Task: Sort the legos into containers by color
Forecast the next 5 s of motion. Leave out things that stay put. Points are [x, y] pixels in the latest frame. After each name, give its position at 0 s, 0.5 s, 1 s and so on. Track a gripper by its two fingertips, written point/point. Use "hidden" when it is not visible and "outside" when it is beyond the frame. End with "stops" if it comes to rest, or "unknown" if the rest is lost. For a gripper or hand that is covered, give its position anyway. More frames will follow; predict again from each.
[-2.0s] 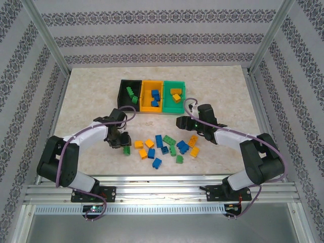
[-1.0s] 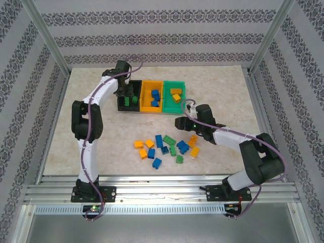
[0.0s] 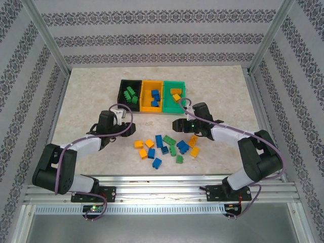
long green lego brick: [169, 140] hidden hidden hidden hidden hidden hidden [125, 102] stops
small dark blue lego brick: [165, 150] [165, 150] [164, 152] [163, 155] [162, 157] stops
robot's left gripper: [128, 126]/[135, 126] [130, 121]/[136, 122] [124, 119]/[132, 120] [109, 123]/[116, 120] [109, 125]/[114, 122] [109, 124]/[115, 120] [113, 124]/[118, 120] stops
robot's right gripper: [173, 126]/[180, 126] [165, 141]/[173, 138] [166, 144]/[173, 140] [157, 130]/[161, 128] [127, 98]/[132, 97] [128, 88]/[136, 87] [143, 119]/[150, 116] [164, 147]/[171, 143] [169, 150]/[175, 147] [162, 143]/[164, 142] [134, 107]/[137, 106]

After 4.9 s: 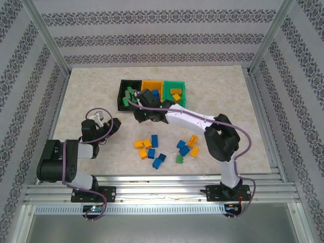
small green lego brick: [179, 159] [179, 159] [179, 159] [179, 159] hidden hidden hidden hidden hidden hidden [131, 102]
robot's right gripper: [138, 114]/[140, 113] [128, 86]/[134, 85] [135, 106]/[140, 104] [164, 141]/[170, 139] [175, 158]/[183, 157] [175, 161]/[184, 159] [170, 156]/[176, 154] [143, 123]/[149, 121] [124, 90]/[131, 89] [131, 104]/[138, 102] [155, 127]/[163, 125]

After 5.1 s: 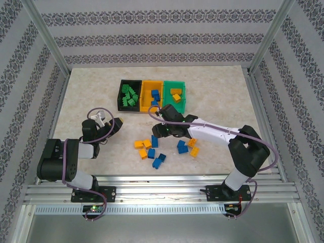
long blue lego brick: [154, 141] [154, 141] [155, 141] [159, 139] [157, 126] [154, 112] [151, 99] [149, 94] stops
blue sloped lego brick: [181, 144] [181, 144] [181, 144] [181, 144] [181, 144] [181, 144] [181, 144] [181, 144] [174, 141] stops
robot's left gripper: [118, 123]/[122, 120] [118, 122]/[122, 119] [117, 122]/[122, 119] [118, 122]/[122, 119] [118, 122]/[122, 119] [119, 123]/[123, 120] [119, 122]/[124, 119] [124, 123]/[129, 120] [130, 124]/[136, 123] stops
robot's right gripper: [155, 131]/[163, 129] [150, 137]/[159, 135] [151, 139]/[160, 136] [156, 141]/[161, 139] [152, 118]/[157, 117] [145, 87]/[151, 86] [150, 102]/[157, 101] [171, 135]/[178, 133] [179, 150]/[188, 148] [176, 151]/[186, 148] [176, 151]/[184, 148]

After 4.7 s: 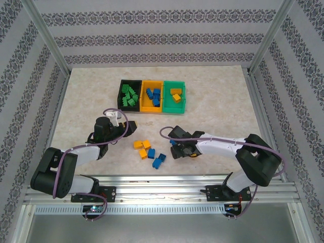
robot's right gripper: [176, 153]/[186, 150] [169, 140]/[177, 137] [149, 100]/[157, 98] [144, 91]/[153, 89] [153, 114]/[162, 111] [166, 134]/[176, 130] [167, 142]/[176, 138] [171, 140]/[180, 135] [172, 139]/[181, 136] [163, 140]/[173, 137] [161, 143]/[170, 139]

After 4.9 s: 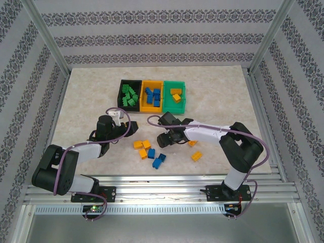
robot's left gripper: [131, 124]/[138, 124] [131, 124]/[138, 123] [131, 124]/[138, 123] [131, 124]/[138, 123] [131, 124]/[138, 123] [131, 124]/[138, 123] [143, 127]/[150, 130] [154, 149]/[162, 153] [147, 151]/[156, 155] [151, 151]/[158, 153] [156, 146]/[160, 148]
robot's right gripper: [162, 143]/[171, 139] [159, 144]/[169, 139] [160, 142]/[167, 139] [146, 104]/[155, 102] [148, 110]/[158, 107] [153, 117]/[162, 113] [174, 122]/[184, 119] [186, 126]/[196, 125] [184, 126]/[194, 124] stops

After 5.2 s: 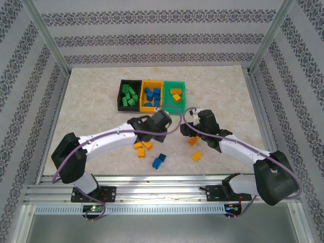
blue lego brick: [157, 163] [157, 163] [157, 163] [157, 163] hidden hidden hidden hidden hidden [147, 101] [147, 101]
robot's left gripper: [157, 130]/[162, 132] [150, 93]/[156, 94] [145, 96]/[154, 99] [146, 137]/[155, 140] [152, 160]/[161, 165] [156, 158]/[160, 161] [140, 114]/[145, 114] [146, 91]/[151, 92] [142, 100]/[151, 102] [153, 133]/[161, 137] [159, 147]/[167, 154]
robot's right gripper: [182, 126]/[191, 124] [173, 131]/[182, 128] [167, 135]/[175, 132] [170, 131]/[179, 128] [174, 129]/[182, 127] stops

